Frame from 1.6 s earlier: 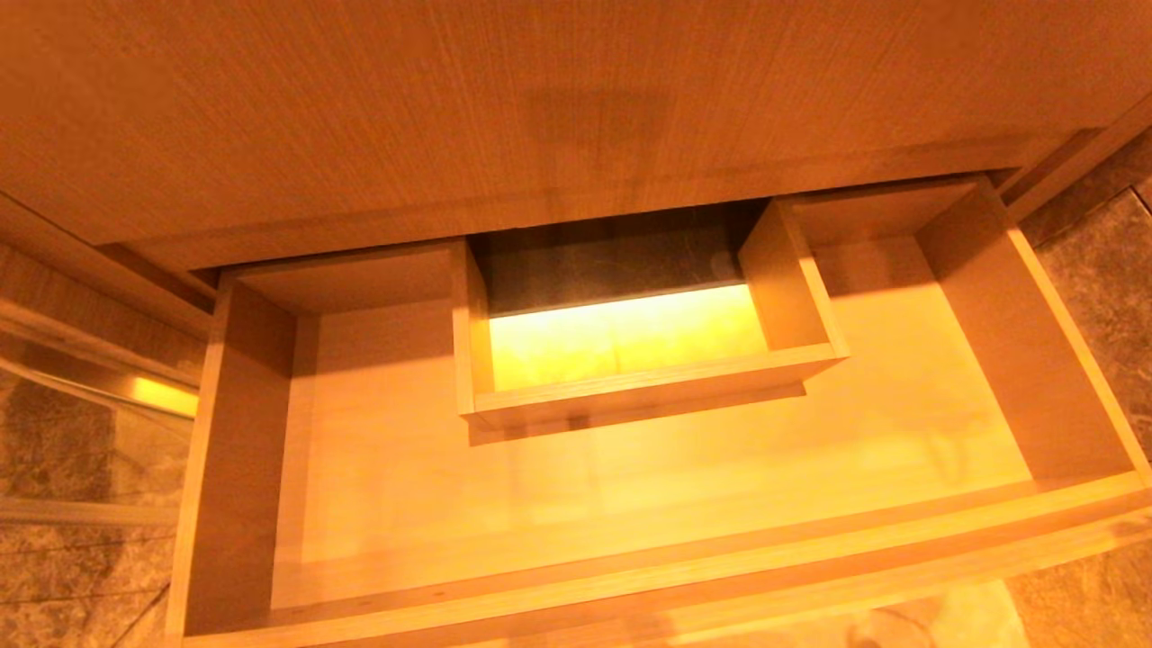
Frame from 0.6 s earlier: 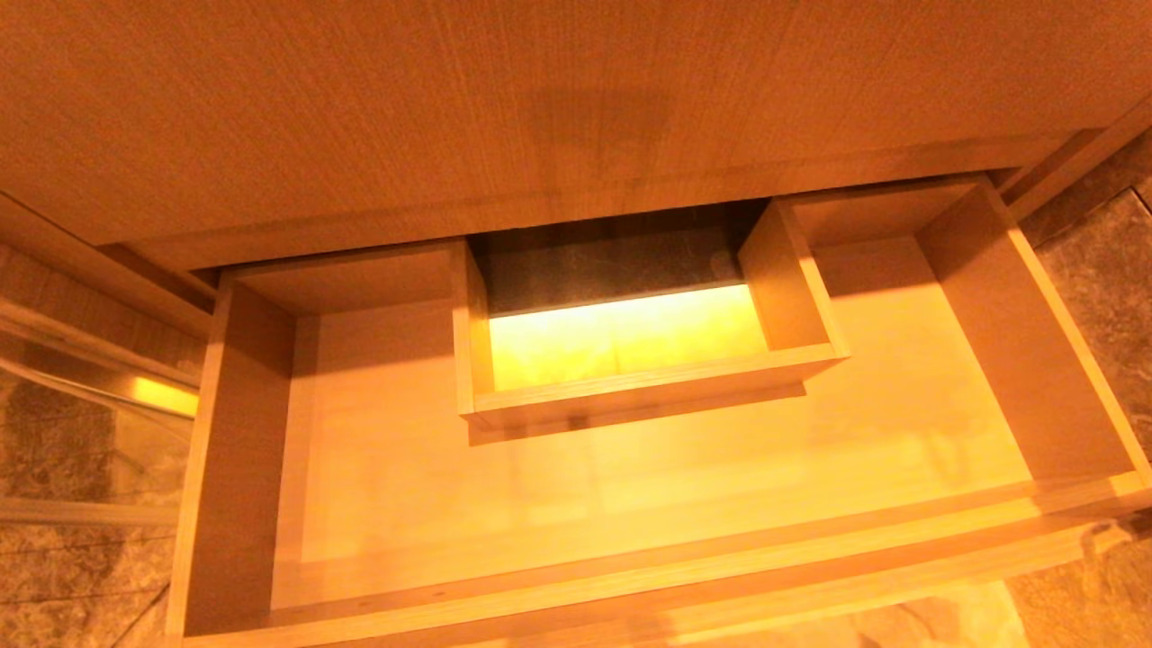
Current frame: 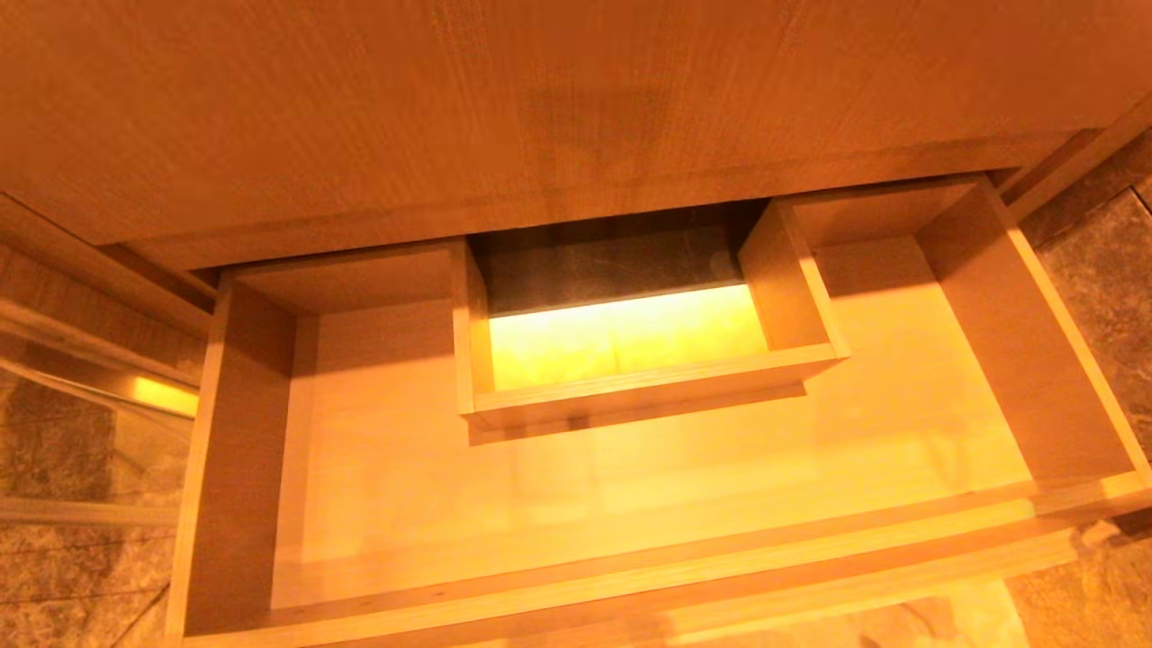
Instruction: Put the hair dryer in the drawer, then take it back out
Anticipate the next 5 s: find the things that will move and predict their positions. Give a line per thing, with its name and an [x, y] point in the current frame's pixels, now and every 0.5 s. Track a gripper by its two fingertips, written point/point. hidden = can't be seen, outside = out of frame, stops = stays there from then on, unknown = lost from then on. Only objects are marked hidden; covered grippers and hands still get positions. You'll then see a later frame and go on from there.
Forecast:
wooden drawer: [644, 443] [644, 443] [644, 443] [644, 443] [644, 443] [637, 407] [629, 371] [623, 343] [624, 347] [627, 361] [634, 396]
robot's right gripper: outside outside outside outside outside outside outside outside outside outside [1144, 437]/[1148, 436]

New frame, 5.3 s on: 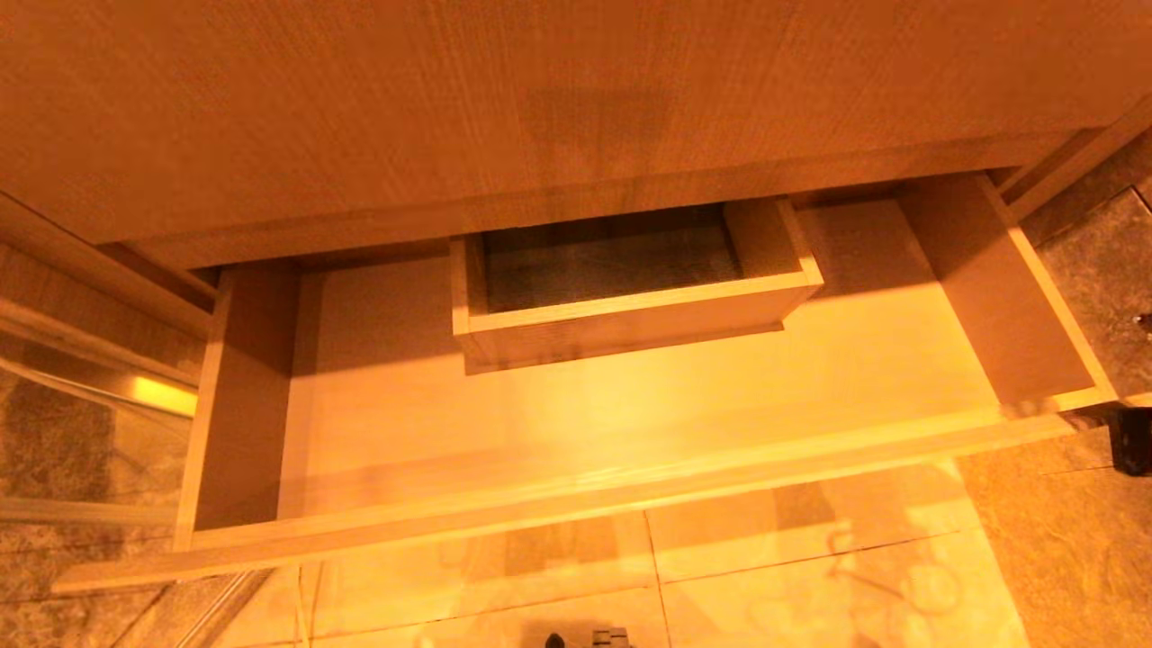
wooden drawer: [630, 373] [615, 305] [605, 263] [602, 250] stops
robot's right gripper: [1143, 414]/[1146, 414] [1111, 291]/[1115, 290] [1123, 378]/[1127, 378] [1115, 396]/[1119, 395] [1082, 409]/[1085, 409] [1141, 496]/[1145, 495] outside outside stops

